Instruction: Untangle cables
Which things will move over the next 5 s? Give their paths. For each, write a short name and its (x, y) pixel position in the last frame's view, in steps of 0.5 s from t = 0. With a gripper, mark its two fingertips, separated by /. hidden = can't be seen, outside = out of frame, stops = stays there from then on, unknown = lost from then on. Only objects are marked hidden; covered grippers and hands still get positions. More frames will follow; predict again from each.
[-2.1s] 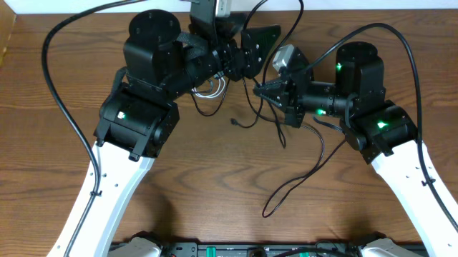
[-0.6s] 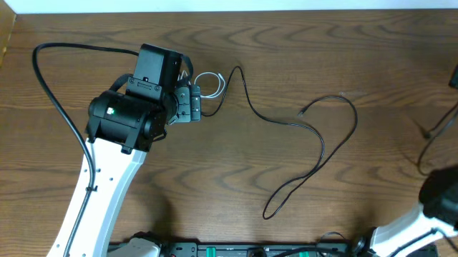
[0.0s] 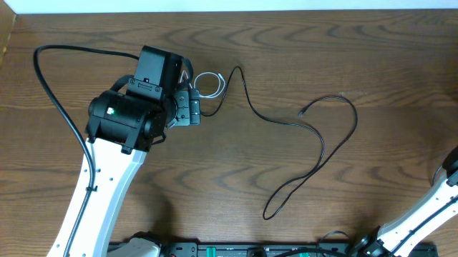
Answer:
long black cable: (290, 136) (290, 136) (290, 136) (290, 136) (290, 136) (291, 133) (295, 130) (296, 140) (309, 145) (303, 132) (302, 130)
white cable: (202, 85) (202, 85) (202, 85) (202, 85) hidden (201, 93) (214, 116) stops
robot's left gripper: (156, 99)/(195, 100) (151, 99)/(191, 99) (155, 114)/(191, 112) (172, 77)/(207, 78) (225, 98)/(238, 103) (256, 61)/(257, 61) (262, 5)/(263, 5) (315, 68)/(316, 68) (332, 100)/(356, 104) (251, 81)/(278, 82) (162, 97)/(194, 88)
robot's right gripper: outside (440, 84)/outside (325, 73)/(348, 68) (364, 97)/(399, 97) (349, 117)/(381, 120) (349, 113)/(381, 115) (349, 113)/(381, 115) (378, 116)/(416, 121) (392, 116)/(433, 127) (371, 115)/(410, 128) (306, 152)/(334, 162)

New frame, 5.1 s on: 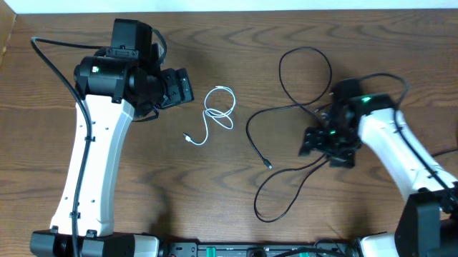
long black cable: (302, 130) (302, 130) (302, 130) (302, 130) (305, 127) (311, 118) (315, 116) (319, 116) (323, 116) (335, 117) (339, 118)
robot's left gripper: (162, 97)/(194, 88) (161, 98)/(194, 90) (161, 99)/(194, 90) (161, 100)/(194, 91) (161, 101)/(194, 92) (161, 101)/(194, 92) (161, 102)/(193, 93) (161, 102)/(193, 93) (147, 104)/(181, 96) (143, 105)/(177, 97) (143, 105)/(177, 98)
robot's right gripper: (300, 154)/(328, 164) (278, 173)/(305, 184) (276, 172)/(302, 183) (277, 169)/(302, 180) (290, 171)/(296, 173) (329, 150)/(329, 150) (414, 115)/(414, 115) (408, 86)/(442, 102) (305, 80)/(338, 79) (288, 59)/(318, 61) (283, 81)/(307, 89)

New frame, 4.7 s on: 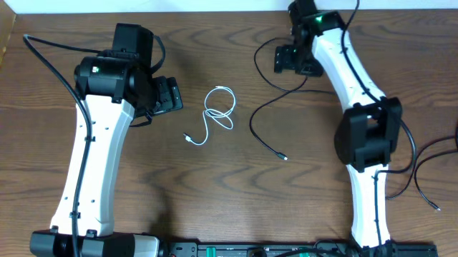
long black cable: (339, 118) (339, 118) (340, 119) (341, 124) (348, 128) (394, 135) (423, 139) stops
robot's left gripper: (143, 105)/(177, 97) (143, 106)/(177, 98) (142, 108)/(177, 100) (142, 108)/(177, 100) (142, 108)/(177, 101) (142, 108)/(177, 101) (142, 109)/(177, 102) (130, 112)/(165, 105) (104, 131)/(138, 116) stops
robot's right gripper: (280, 70)/(306, 74) (285, 83)/(305, 93) (285, 87)/(300, 102) (300, 101)/(304, 103) (324, 101)/(324, 101) (454, 81)/(454, 81) outside (352, 63)/(376, 68) (243, 79)/(270, 66) (219, 125)/(240, 106) (234, 122)/(234, 122)

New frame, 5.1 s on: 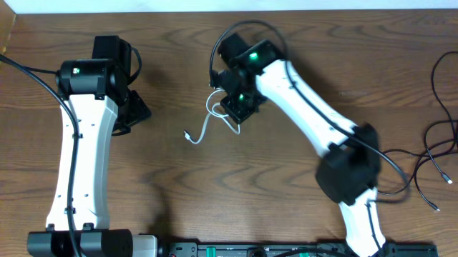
white cable: (216, 116) (245, 99) (357, 75) (431, 100) (452, 124) (447, 133) hidden (447, 133) stops
robot's left gripper: (103, 130)/(137, 114) (130, 117)/(162, 101) (132, 118)/(164, 102) (150, 106)/(184, 99) (165, 107)/(200, 104) (168, 91)/(202, 88) (155, 120)/(190, 119) (143, 142)/(178, 138) (126, 161)/(164, 156) stops
robot's right gripper: (234, 118)/(234, 118) (257, 67)/(257, 67) (371, 18)/(371, 18) outside outside (440, 50)/outside (343, 86)/(381, 83) (332, 118)/(370, 114) (342, 148)/(384, 142) (345, 160)/(390, 151) (364, 148)/(420, 140)

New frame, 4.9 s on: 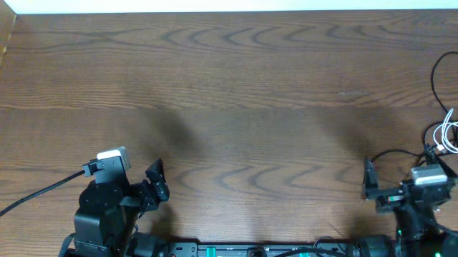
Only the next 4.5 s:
robot's left gripper: (126, 161)/(164, 156) (126, 161)/(164, 156) (126, 161)/(164, 156) (126, 161)/(164, 156) (126, 161)/(164, 156) (124, 164)/(161, 159) (130, 153)/(162, 147) (134, 144)/(167, 141) stops
robot's right gripper: (366, 154)/(422, 146) (363, 135)/(418, 132) (348, 137)/(396, 132) (337, 146)/(379, 140) stops

